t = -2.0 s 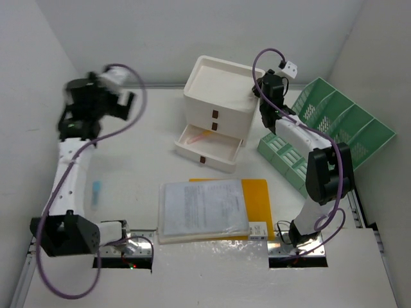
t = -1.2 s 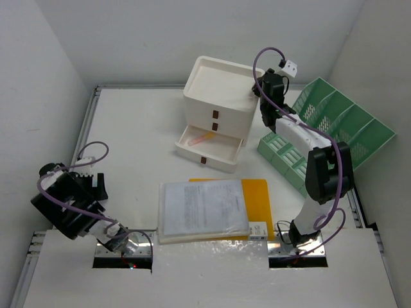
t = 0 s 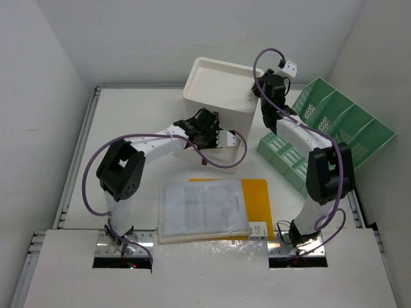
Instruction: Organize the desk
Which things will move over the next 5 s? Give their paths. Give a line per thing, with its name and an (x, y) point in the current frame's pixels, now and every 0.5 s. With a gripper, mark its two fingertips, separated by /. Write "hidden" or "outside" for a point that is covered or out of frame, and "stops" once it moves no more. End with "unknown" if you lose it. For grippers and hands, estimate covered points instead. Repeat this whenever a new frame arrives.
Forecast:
white drawer cabinet: (222, 103) (221, 104) (223, 105) (224, 105) (224, 107) (230, 104) stops
white drawer with brown handle: (210, 150) (210, 150) (211, 150) (215, 143) (218, 140) (221, 137) stops
robot's left gripper: (209, 141)/(209, 144) (209, 121)/(211, 144) (198, 164)/(198, 164) (207, 167)/(207, 167) (216, 150)/(216, 150) (217, 141)/(218, 143) (213, 134)/(217, 142) (215, 182)/(212, 200) (203, 219)/(197, 235) (209, 225)/(203, 240) (207, 230)/(207, 230)
robot's right gripper: (258, 80)/(261, 82) (258, 80)/(261, 82) (261, 84)/(264, 86) (262, 85)/(264, 87) (259, 85)/(262, 87) (266, 86)/(269, 88) (265, 86)/(273, 90) (256, 110)/(277, 108) (257, 135)/(278, 133) (256, 140)/(276, 138) (257, 142)/(266, 141)

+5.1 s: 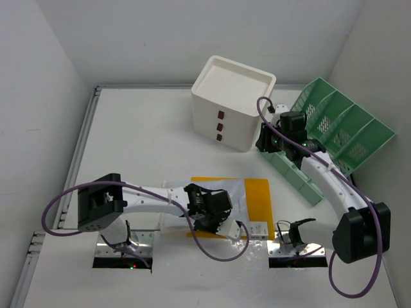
clear sleeve of documents: (204, 207) (209, 167) (207, 144) (211, 145) (215, 144) (221, 137) (237, 115) (277, 89) (315, 77) (307, 90) (302, 106)
robot's left gripper: (207, 229)/(207, 229) (213, 162)/(213, 162) (202, 139)/(202, 139) (209, 137)/(209, 137) (208, 145)/(208, 146) (221, 136)/(222, 139) (240, 109)/(240, 109) (279, 79)/(279, 79) (310, 79)/(310, 79) (301, 92)/(301, 92) (295, 100)/(304, 107)
robot's right gripper: (257, 143)/(263, 142) (262, 135)/(270, 134) (263, 125)/(279, 109) (253, 139)/(261, 117) (243, 126)/(243, 125) (246, 132)/(246, 132) (283, 114)/(313, 100) (300, 159)/(328, 159) (314, 158)/(345, 162) (317, 157)/(348, 162) (310, 157)/(340, 160)

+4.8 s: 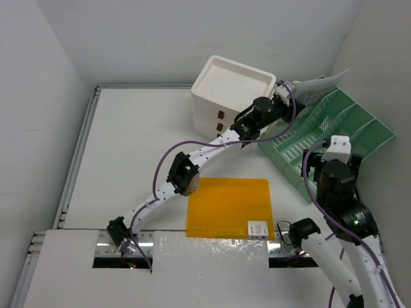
orange folder: (230, 209) (230, 209) (230, 209) (230, 209) (220, 207) (211, 198) (207, 181) (205, 179) (202, 178) (200, 175) (197, 174)
robot's left gripper: (299, 101)/(302, 104) (287, 101)/(303, 114) (236, 91)/(252, 116) (211, 189)/(209, 213) (222, 215)/(214, 238) (228, 210)/(223, 233) (213, 187)/(213, 208) (211, 187)/(210, 209) (215, 183)/(215, 204) (217, 182)/(217, 203) (212, 179)/(213, 199)
robot's right gripper: (312, 157)/(342, 160) (301, 157)/(330, 157) (270, 173)/(293, 170) (258, 198)/(278, 200) (250, 199)/(257, 201) (247, 196)/(253, 199) (242, 201)/(247, 203) (241, 202)/(245, 204) (239, 195)/(242, 196) (236, 198)/(236, 198) (231, 188)/(231, 188)

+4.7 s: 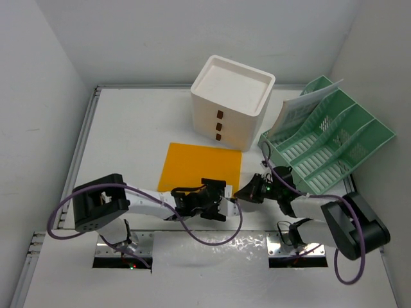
orange folder: (199, 174) (197, 175) (208, 170) (244, 129) (306, 83) (318, 91) (321, 89) (325, 105) (320, 115) (323, 113) (327, 107)
robot's left gripper: (215, 183)/(215, 204) (211, 182)/(212, 191) (221, 173)/(222, 176) (244, 124)/(246, 127) (300, 67)/(302, 70) (317, 82)/(319, 84) (315, 76)/(318, 78) (317, 97)/(319, 99) (315, 96)/(323, 109) (320, 105)/(322, 108) (316, 99)/(318, 101)
robot's right gripper: (234, 195)/(234, 195) (230, 189)/(230, 189) (244, 154)/(258, 156) (304, 145)/(327, 150) (311, 157)/(333, 163) (315, 168)/(336, 173) (319, 165)/(340, 170) (313, 165)/(333, 169) (314, 167)/(335, 171) stops

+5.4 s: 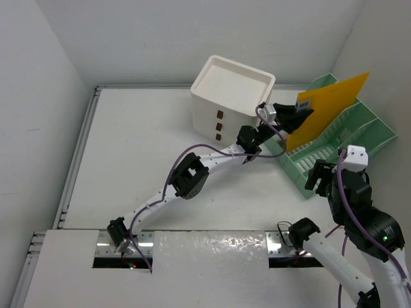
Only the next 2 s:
orange folder: (323, 112) (321, 122) stops
robot's left gripper: (309, 106)/(311, 109) (304, 102)/(315, 123) (317, 93)/(327, 117) (232, 43)/(255, 70) (126, 138)/(146, 148)
robot's right gripper: (311, 168)/(332, 172) (309, 169)/(330, 172) (314, 172)/(336, 177) (303, 177)/(327, 181) (270, 186)/(294, 187)

